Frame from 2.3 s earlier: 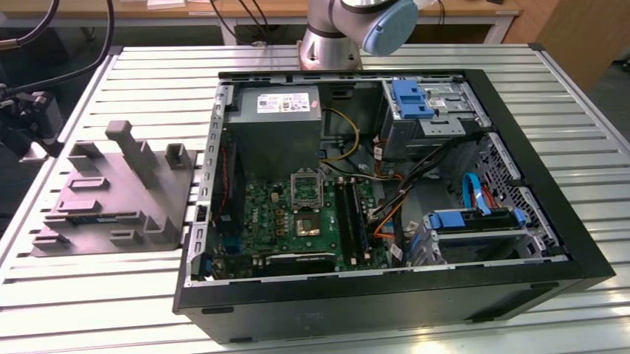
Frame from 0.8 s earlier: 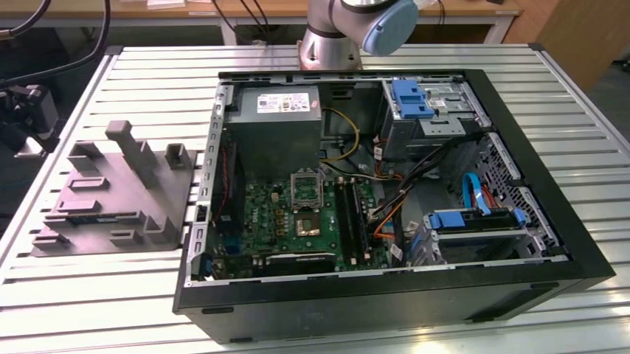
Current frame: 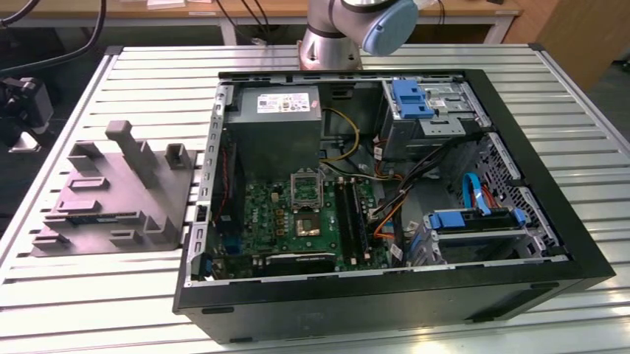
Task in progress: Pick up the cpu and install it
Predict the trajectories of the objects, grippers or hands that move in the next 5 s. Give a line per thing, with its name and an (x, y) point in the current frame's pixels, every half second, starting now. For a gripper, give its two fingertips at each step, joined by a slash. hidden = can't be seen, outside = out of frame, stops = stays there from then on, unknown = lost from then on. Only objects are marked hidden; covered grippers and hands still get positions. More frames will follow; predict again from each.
square silver CPU: (25, 144) (23, 142) (21, 140) (20, 139) (19, 138) (17, 136) (14, 133) (12, 131) (9, 128) (6, 125) (3, 122)
gripper: (52, 149)/(25, 149) (49, 146)/(22, 146) (48, 145)/(21, 145) (48, 144)/(20, 145) (47, 143)/(19, 144) (45, 141)/(17, 142) (43, 140)/(15, 140) (41, 138)/(13, 138) (39, 135)/(10, 135) (36, 132)/(7, 133) (34, 130)/(5, 130)

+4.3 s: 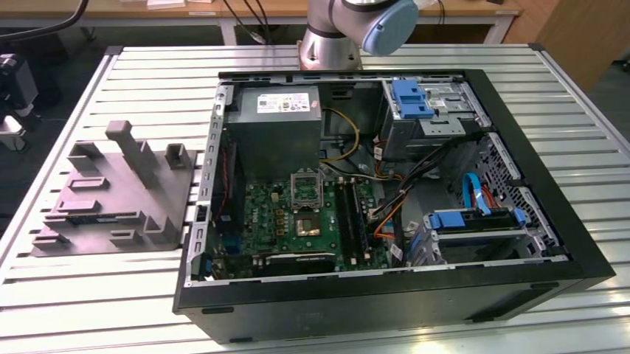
square silver CPU: (7, 126) (4, 123) (2, 120) (0, 118) (0, 115) stops
gripper: (38, 134)/(9, 134) (35, 131)/(6, 131) (32, 128)/(3, 128) (29, 125)/outside (27, 122)/outside stops

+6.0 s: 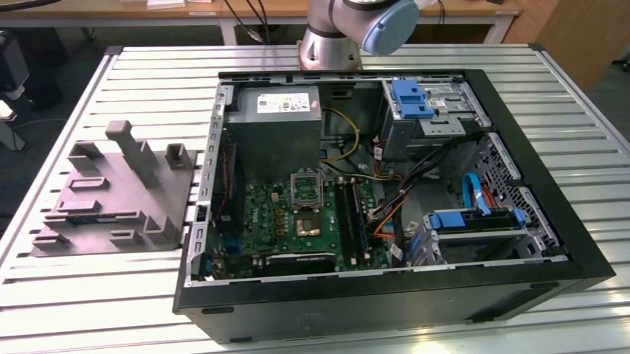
square silver CPU: (1, 111) (2, 111) (3, 111) (6, 111) (7, 111) (11, 110) (14, 110) stops
gripper: (29, 119)/outside (30, 119)/outside (31, 119)/(1, 119) (34, 119)/(3, 119) (36, 118)/(6, 119) (41, 118)/(11, 119) (43, 118)/(12, 118) stops

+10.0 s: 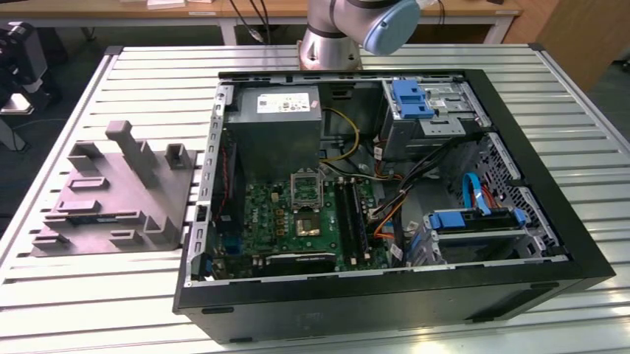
square silver CPU: (16, 103) (14, 102) (13, 100) (11, 98) (10, 97) (8, 94) (7, 92) (8, 92) (10, 91) (12, 91) (16, 91)
gripper: (45, 112)/(15, 112) (44, 110)/(13, 110) (42, 108)/(10, 108) (40, 106)/(9, 106) (40, 105)/(8, 106) (38, 104)/(7, 104) (35, 100)/(4, 101) (37, 100)/(5, 100) (38, 100)/(7, 100) (42, 100)/(11, 100) (46, 100)/(14, 100)

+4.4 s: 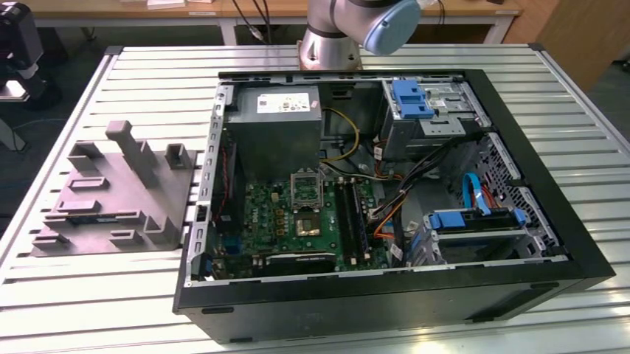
square silver CPU: (12, 90) (15, 91) (17, 92) (16, 94) (17, 96) (21, 96) (25, 96) (28, 96) stops
gripper: (42, 100)/(10, 100) (45, 100)/(13, 100) (47, 101)/(15, 101) (46, 103)/(13, 104) (46, 105)/(14, 105) (50, 105)/(18, 105) (54, 104)/(21, 105) (56, 104)/(24, 105) stops

